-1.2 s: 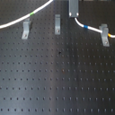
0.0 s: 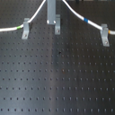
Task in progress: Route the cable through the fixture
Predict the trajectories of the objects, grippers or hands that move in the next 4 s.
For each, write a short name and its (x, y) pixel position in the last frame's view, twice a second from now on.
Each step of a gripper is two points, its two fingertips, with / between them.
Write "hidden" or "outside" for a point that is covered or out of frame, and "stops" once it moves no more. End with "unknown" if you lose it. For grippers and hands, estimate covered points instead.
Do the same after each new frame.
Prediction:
white cable with colored bands: (57, 15) (57, 17) (57, 18) (57, 19) (57, 21) (57, 22) (57, 22) (57, 23) (57, 24)
robot gripper: outside (51, 9)/(52, 6) (51, 12)/(51, 9) (50, 14)/(51, 11) (51, 17)/(52, 14) (52, 19)/(52, 16) (51, 21)/(51, 18) (51, 23)/(51, 20) (51, 23)/(51, 20)

